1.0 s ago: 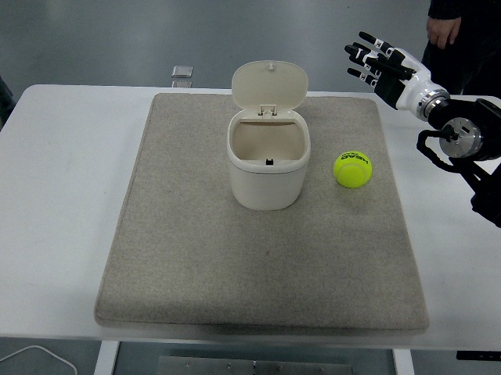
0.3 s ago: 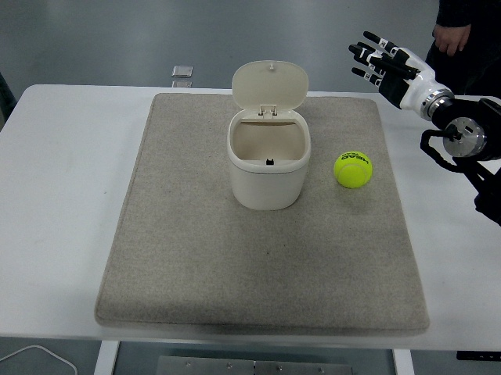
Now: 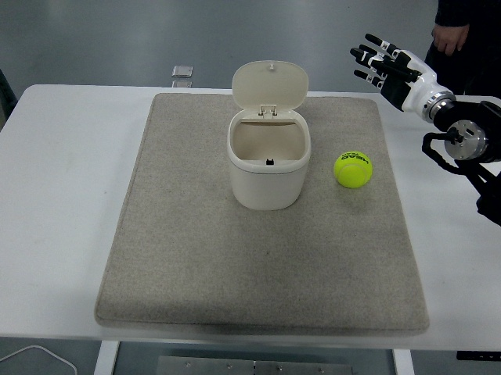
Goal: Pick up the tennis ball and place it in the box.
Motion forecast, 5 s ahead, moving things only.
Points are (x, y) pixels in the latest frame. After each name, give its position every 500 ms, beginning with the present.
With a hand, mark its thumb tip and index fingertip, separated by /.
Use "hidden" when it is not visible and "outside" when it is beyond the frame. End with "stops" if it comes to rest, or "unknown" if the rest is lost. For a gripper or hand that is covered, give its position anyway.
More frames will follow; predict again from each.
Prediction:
left hand (black and white robot hand): (373, 63)/(366, 36) (368, 63)/(358, 34) (380, 69)/(367, 34) (365, 97)/(360, 53) (360, 139)/(346, 91) (361, 176)/(338, 127) (362, 184)/(339, 135) (360, 187)/(337, 139) (358, 187)/(335, 139) (353, 187)/(333, 152) (353, 187)/(336, 158)
hand (human hand) on the right: (459, 49)/(449, 55) (456, 48)/(446, 54) (452, 46)/(442, 52) (450, 45)/(440, 51) (449, 44)/(438, 50) (448, 45)/(438, 51) (448, 45)/(438, 51) (448, 45)/(438, 50) (449, 45)/(438, 51) outside outside

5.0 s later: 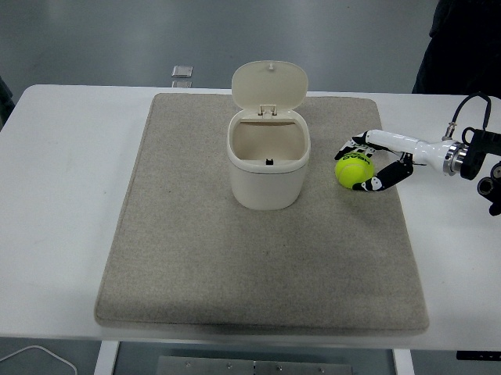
yellow tennis ball: (355, 170) (362, 156) (371, 127) (341, 119) (309, 122) (294, 121) (289, 125) (289, 126) (274, 146) (264, 158) (263, 155)
left hand (black and white robot hand): (353, 187)/(336, 158) (362, 172)/(342, 143) (373, 144)/(348, 113) (344, 138)/(316, 105) (311, 141)/(285, 107) (294, 138)/(271, 105) (288, 143)/(267, 109) (288, 143)/(264, 103) (296, 149)/(266, 102) (323, 159)/(285, 111) (354, 117)/(333, 75)

